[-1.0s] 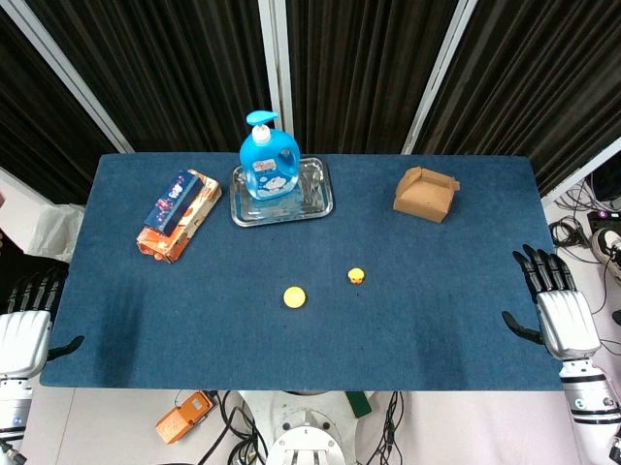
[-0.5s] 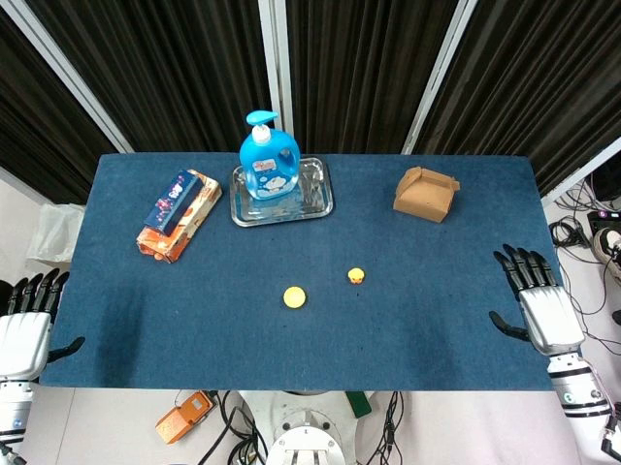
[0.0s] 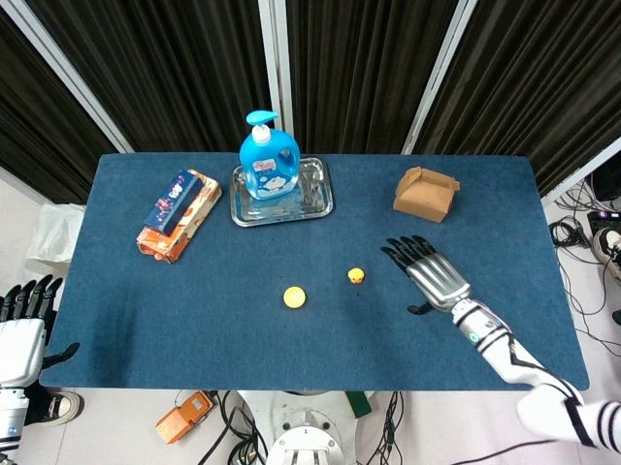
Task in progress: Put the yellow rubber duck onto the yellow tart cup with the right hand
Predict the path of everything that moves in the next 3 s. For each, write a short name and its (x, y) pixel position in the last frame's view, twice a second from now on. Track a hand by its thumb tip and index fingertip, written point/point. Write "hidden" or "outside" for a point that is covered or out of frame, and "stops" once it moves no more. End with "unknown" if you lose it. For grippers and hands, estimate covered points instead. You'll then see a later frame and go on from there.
yellow rubber duck: (356, 276) (356, 276) (354, 275) (317, 281) (294, 296) stops
left robot hand: (79, 345)/(62, 279) (76, 347)/(58, 282) (73, 349)/(54, 284) (73, 350)/(54, 285) (71, 354)/(51, 289) (69, 354)/(49, 289) (74, 348)/(54, 283)
right robot hand: (409, 309)/(382, 249) (365, 289)/(347, 257) (358, 284)/(347, 263) (322, 291)/(310, 268) (302, 306)/(284, 284) (308, 299)/(282, 268) (390, 280)/(372, 234)

